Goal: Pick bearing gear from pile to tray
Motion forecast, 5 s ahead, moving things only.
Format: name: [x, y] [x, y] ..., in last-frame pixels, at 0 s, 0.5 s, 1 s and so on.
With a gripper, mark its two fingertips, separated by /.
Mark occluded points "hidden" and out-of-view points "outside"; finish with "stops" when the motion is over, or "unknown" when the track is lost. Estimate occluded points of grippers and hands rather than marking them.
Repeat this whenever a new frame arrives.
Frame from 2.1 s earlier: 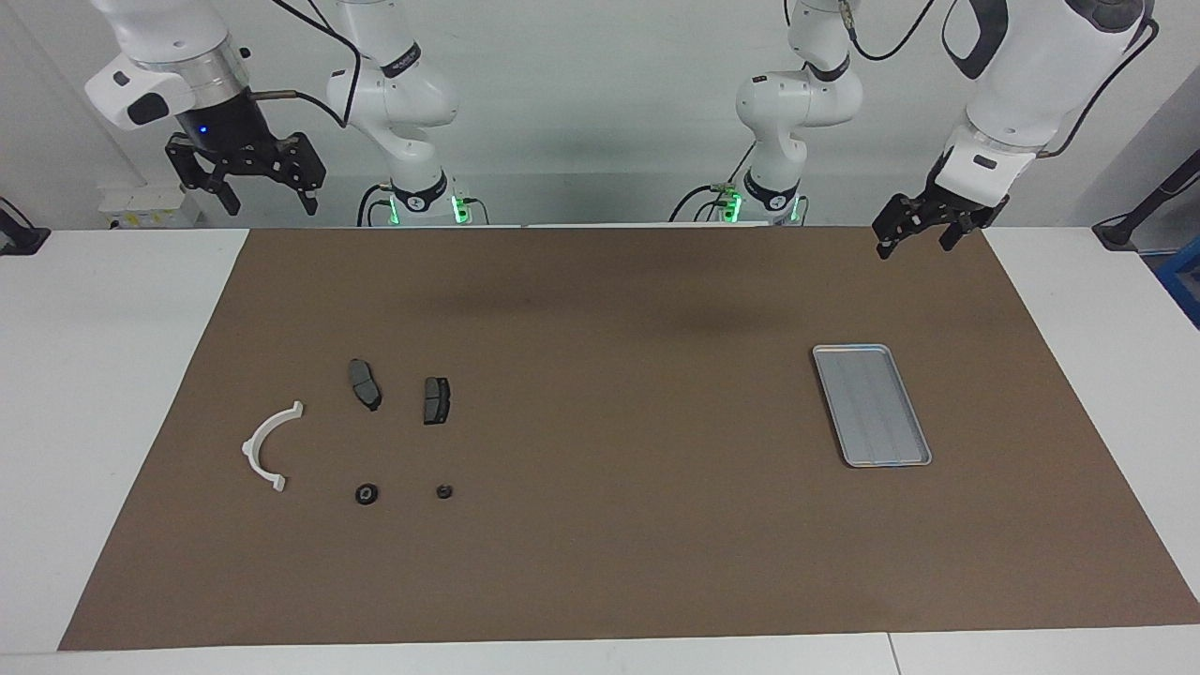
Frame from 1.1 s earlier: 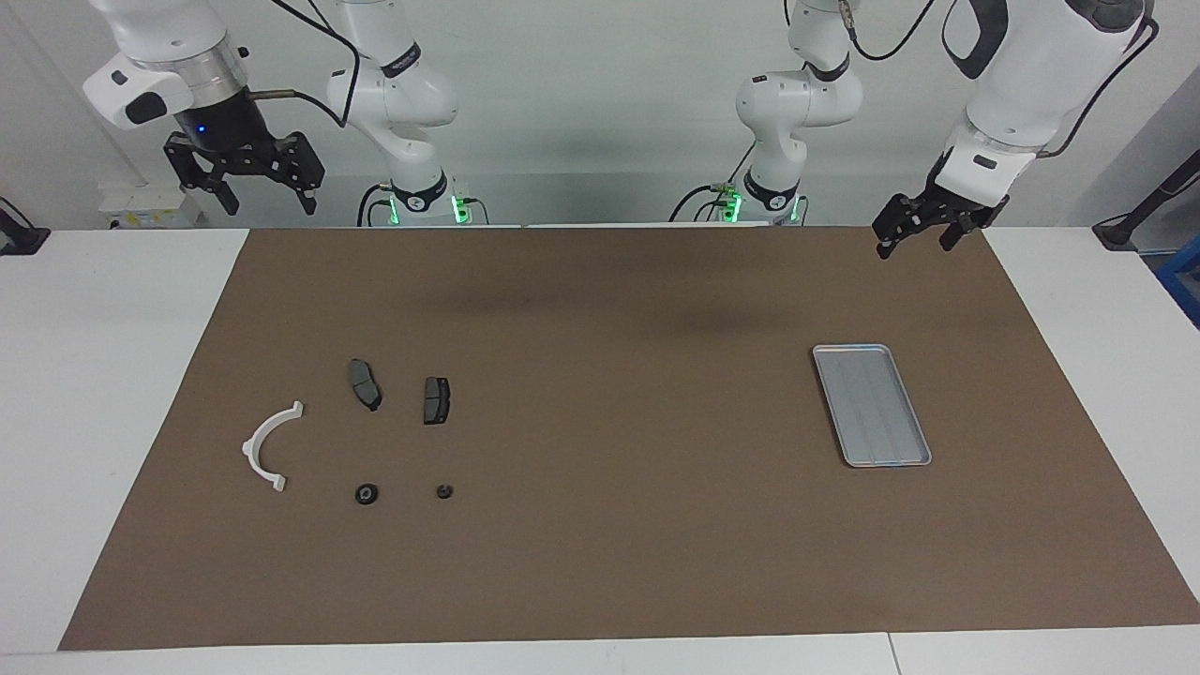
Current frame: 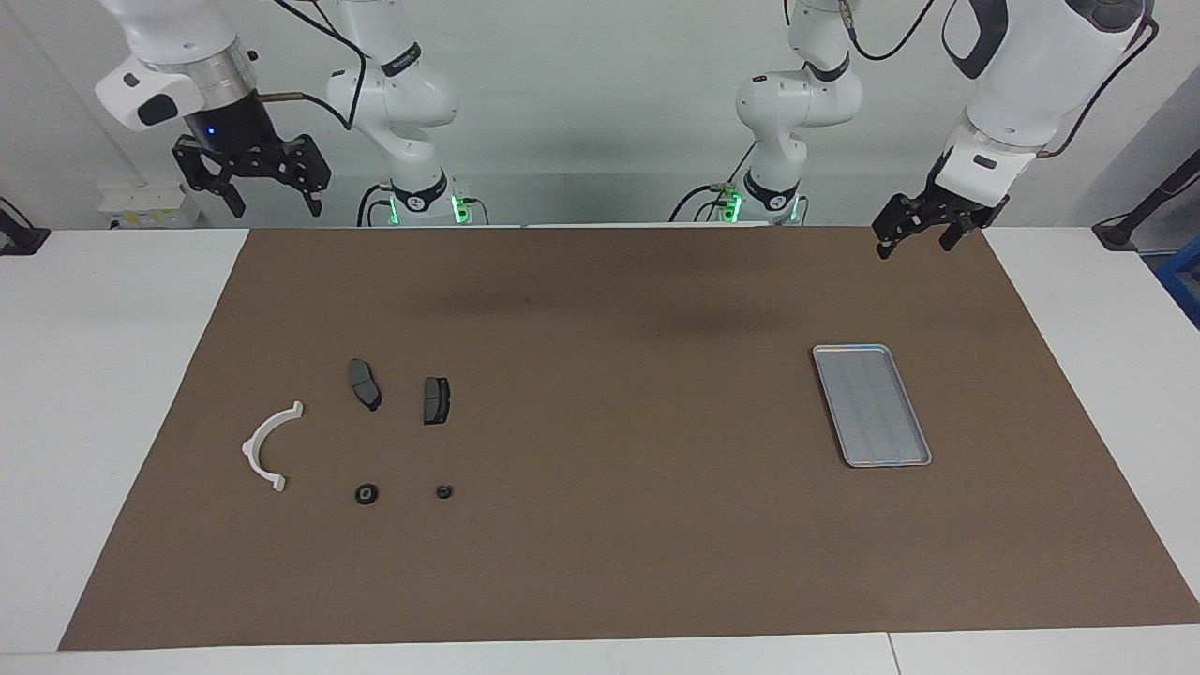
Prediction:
robot's right gripper: [244, 213]/[315, 212] [316, 316]/[380, 317] [370, 399]/[428, 403] [393, 436]/[449, 442] [404, 478]/[457, 489] [399, 480]/[452, 492] [413, 478]/[461, 489] [416, 480]/[464, 491] [422, 485]/[460, 493] [429, 490]/[451, 496] [432, 492]/[445, 495]

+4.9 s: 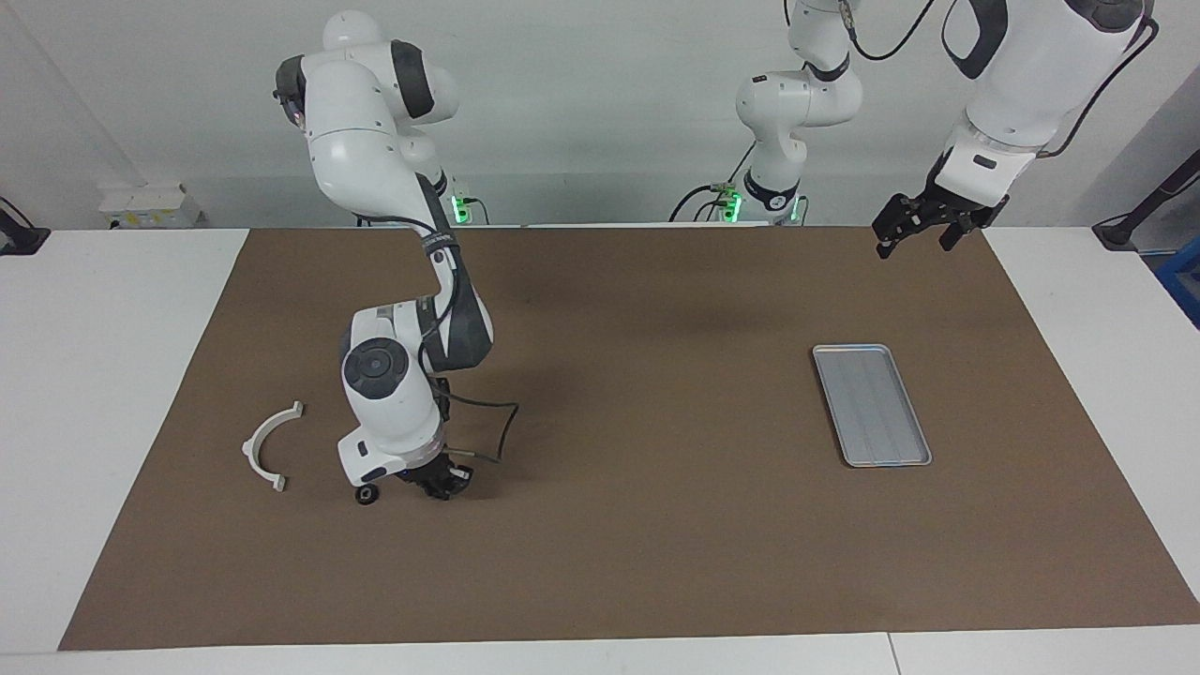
small black bearing gear: [443, 491] [451, 456] [519, 385] [627, 365] [660, 398] [660, 414] stops
robot's left gripper: [886, 253]/[944, 245] [886, 253]/[944, 245] [886, 253]/[944, 245] [886, 253]/[944, 245] [886, 253]/[944, 245] [886, 253]/[944, 245] [886, 253]/[944, 245] [886, 253]/[944, 245] [884, 260]/[940, 249] [751, 334]/[800, 317] [646, 415]/[690, 394]
robot's right gripper: [432, 492]/[445, 495] [425, 461]/[439, 464] [521, 368]/[536, 373] [634, 349]/[647, 355] [653, 400]/[665, 406] [653, 415]/[664, 421] [654, 416]/[669, 423] [566, 416]/[615, 441] [371, 438]/[434, 449] [314, 482]/[373, 491] [324, 497]/[380, 506]

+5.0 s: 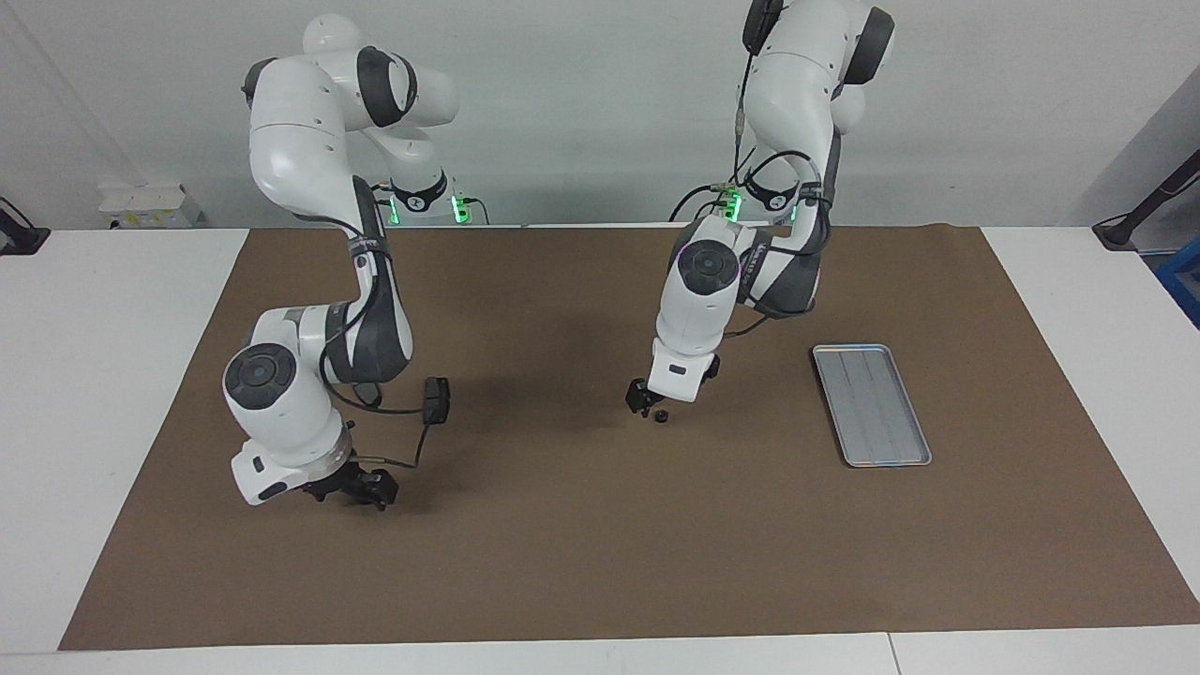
small black bearing gear: [660, 416] [660, 416] [660, 416] [658, 416] [763, 396] [845, 369] [859, 361] stops
larger black bearing gear: [366, 493] [366, 493] [366, 493] [366, 493] [366, 488] [429, 397] [564, 336] [658, 359] [667, 402] stops
robot's left gripper: [647, 413]/[691, 392] [639, 426]/[681, 405] [646, 430]/[680, 412] [657, 424]/[667, 418] [753, 402]/[765, 397] [868, 371]/[879, 369] [857, 362]/[868, 360] [856, 371]/[866, 369] [853, 375]/[863, 372] [844, 377]/[881, 367] [831, 386]/[875, 375]
robot's right gripper: [324, 497]/[380, 505] [334, 489]/[387, 498] [342, 489]/[386, 496] [353, 494]/[378, 498] [354, 494]/[374, 497] [390, 404]/[414, 406] [571, 315]/[592, 322] [654, 361]/[671, 370] [658, 404]/[674, 413] [658, 407]/[676, 416] [610, 411]/[658, 433]

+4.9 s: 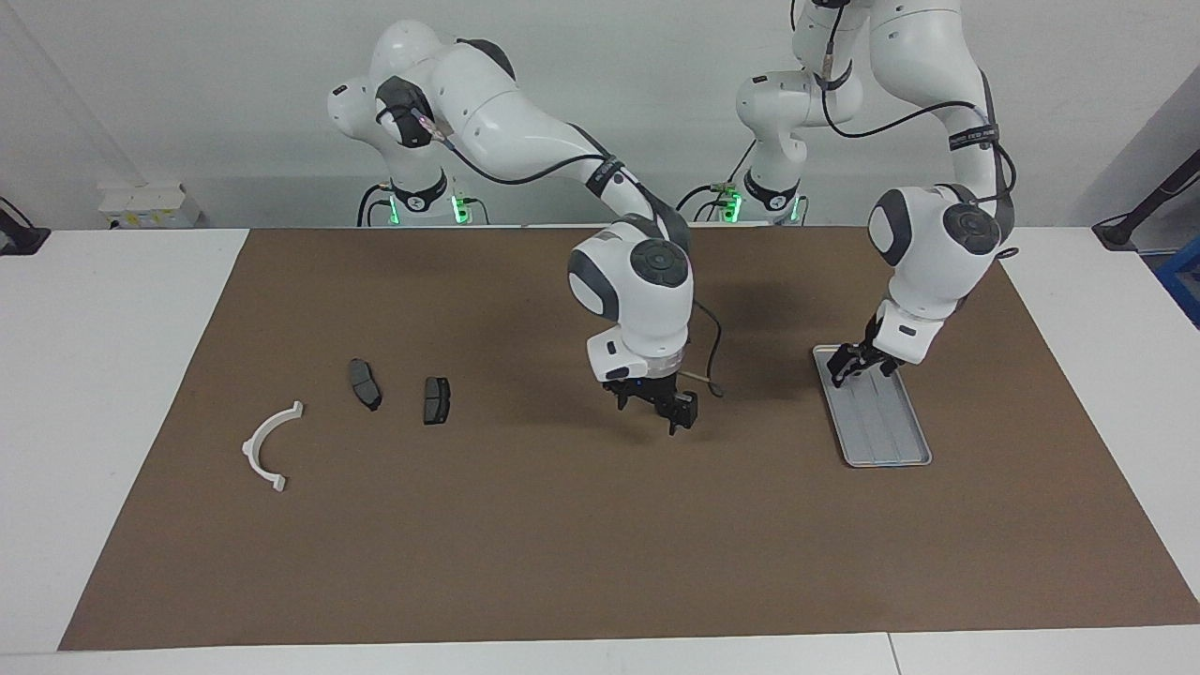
larger black bearing gear: [666, 407] [666, 407] [666, 407] [666, 407] [678, 408] [725, 407] [802, 404] [871, 403] [870, 412] stops
robot's left gripper: [841, 384]/[885, 373] [743, 399]/[787, 382] [647, 416]/[691, 398] [645, 419]/[687, 401] [658, 419]/[677, 411] [764, 405]/[781, 398] [873, 401]/[889, 396] [870, 410]/[886, 405] [867, 419]/[884, 415] [858, 419]/[895, 409] [910, 343]/[961, 328]
robot's right gripper: [626, 408]/[672, 431] [526, 410]/[584, 424] [423, 419]/[488, 417] [322, 388]/[391, 383] [282, 314]/[353, 308] [264, 247]/[336, 242] [250, 230]/[324, 227] stops

